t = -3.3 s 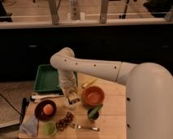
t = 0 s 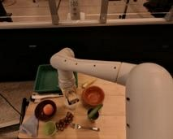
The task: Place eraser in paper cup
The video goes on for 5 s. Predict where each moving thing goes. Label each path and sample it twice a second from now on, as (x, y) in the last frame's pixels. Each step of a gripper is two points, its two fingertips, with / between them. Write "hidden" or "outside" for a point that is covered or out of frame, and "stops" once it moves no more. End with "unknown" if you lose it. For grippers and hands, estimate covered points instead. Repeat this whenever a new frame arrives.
robot's right gripper: (72, 97)/(67, 99) (73, 96)/(66, 100) (78, 94)/(62, 102) (79, 94)/(61, 103) stops

